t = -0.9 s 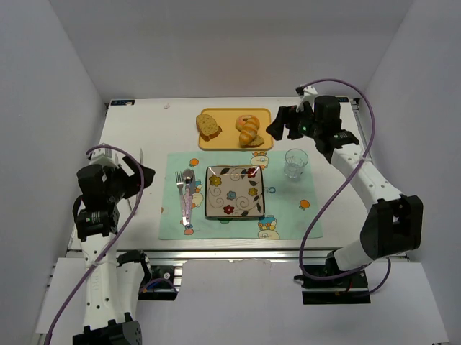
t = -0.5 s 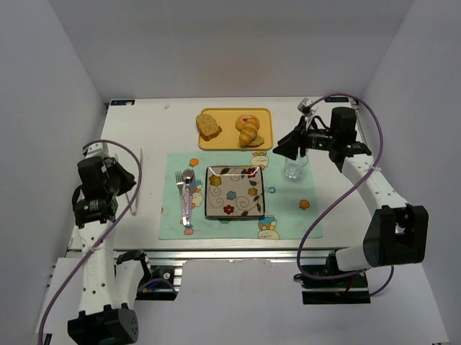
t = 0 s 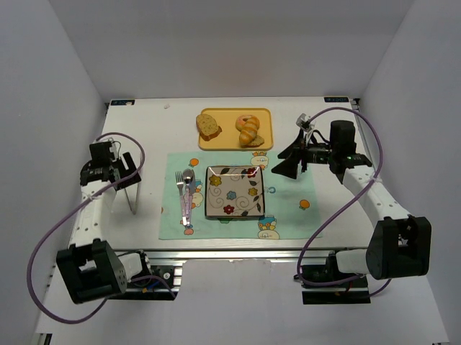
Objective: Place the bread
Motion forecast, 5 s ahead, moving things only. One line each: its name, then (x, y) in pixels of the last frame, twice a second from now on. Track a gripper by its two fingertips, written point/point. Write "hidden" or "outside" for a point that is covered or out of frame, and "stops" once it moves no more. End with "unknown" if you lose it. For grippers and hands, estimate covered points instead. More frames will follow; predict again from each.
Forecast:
metal tongs: (131, 181) (131, 181) (135, 180) (136, 171) (153, 133) (196, 123) (221, 125) (224, 126) stops
robot's left gripper: (114, 188)/(135, 180) (123, 195)/(143, 190) (126, 193)/(143, 190) (136, 187)/(139, 186) (152, 143)/(160, 140) (191, 130)/(198, 126) (214, 134)/(222, 131) (217, 134)/(224, 132) (218, 140)/(226, 138) (220, 140)/(227, 138) (221, 138)/(226, 136)

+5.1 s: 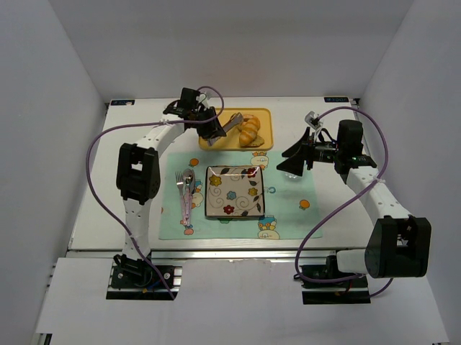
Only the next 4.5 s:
metal tongs: (225, 129) (220, 122) (214, 113) (210, 116) (202, 156) (200, 196) (197, 194) (165, 175) (137, 172) (133, 179)
orange bagel: (249, 123) (241, 117) (234, 105) (232, 106) (237, 142) (235, 188) (234, 193) stops
robot's left gripper: (222, 137)/(226, 135) (217, 128)/(221, 127) (212, 118)/(217, 117) (207, 122)/(212, 122) (197, 168)/(202, 168) (195, 209)/(198, 208) (190, 207)/(199, 206) (169, 180)/(174, 180) (135, 182)/(139, 182) (126, 190)/(141, 189)

